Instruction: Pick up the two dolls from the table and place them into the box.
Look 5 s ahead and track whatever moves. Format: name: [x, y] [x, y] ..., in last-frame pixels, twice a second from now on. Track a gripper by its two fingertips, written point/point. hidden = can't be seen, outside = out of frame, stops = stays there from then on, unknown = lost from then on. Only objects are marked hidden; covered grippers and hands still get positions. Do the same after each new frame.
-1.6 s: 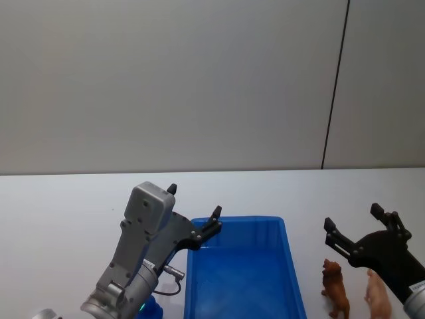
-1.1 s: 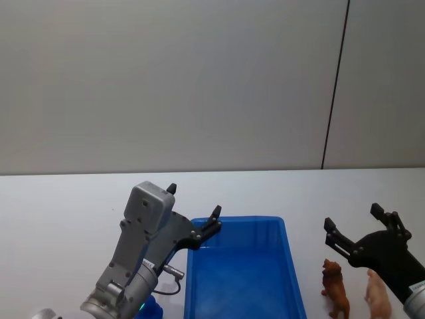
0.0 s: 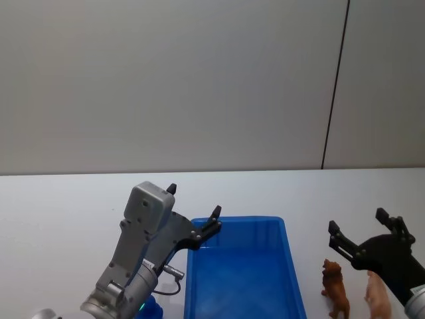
pink toy pig: [379, 296] [379, 296] [379, 296] [379, 296] [379, 296] [376, 281] [373, 267] [332, 243] [292, 238] [267, 285] [268, 291]
robot's right gripper: [331, 225]/[376, 212] [350, 241]/[397, 232] [365, 270]/[413, 263] [368, 292]/[415, 285] [363, 302]/[403, 296] [368, 304]/[387, 301] [361, 276]/[378, 273] [328, 243]/[346, 239] [277, 236]/[293, 228] [233, 251]/[264, 232] [248, 251]/[287, 231]

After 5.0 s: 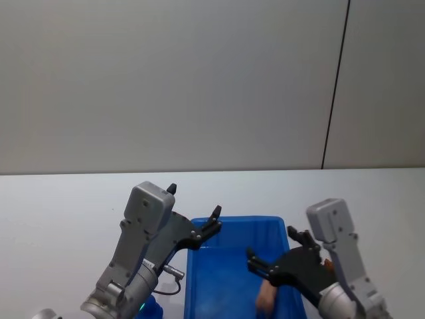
pink toy pig: [268, 291] [268, 291] [268, 291] [268, 291] [268, 291] [268, 291] [268, 291] [264, 286] [258, 288] [252, 292] [252, 292]
brown toy lion: [335, 289] [335, 289] [335, 289] [335, 289] [334, 289] [328, 275] [315, 243] [264, 256] [229, 265] [211, 269] [211, 269]
robot's right gripper: [248, 251]/[287, 231] [286, 254]/[328, 237] [310, 269]/[354, 255] [319, 292]/[362, 279] [324, 304]/[351, 297] [329, 294]/[342, 290] [312, 257]/[325, 253] [269, 244]/[283, 238] [247, 246]/[279, 234] [268, 242]/[309, 231] [304, 246]/[348, 239]

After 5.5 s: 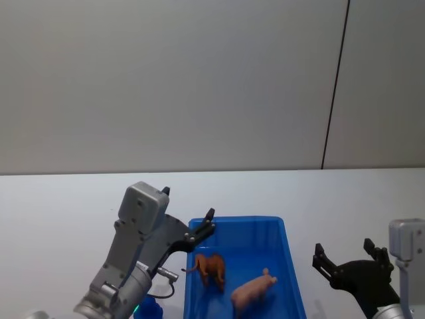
rounded blue toy: [148, 310] [148, 310] [148, 310] [148, 310] [148, 310] [148, 310] [145, 310] [152, 280] [163, 251] [188, 242] [213, 292]
robot's left gripper: [167, 190]/[209, 211] [145, 206]/[187, 224] [131, 232]/[173, 248] [131, 255]/[171, 270] [129, 274]/[168, 289] [132, 288]/[161, 299] [139, 296]/[151, 301] [145, 274]/[154, 277] [160, 234]/[166, 237] [188, 214]/[193, 217] [208, 205]/[226, 220]

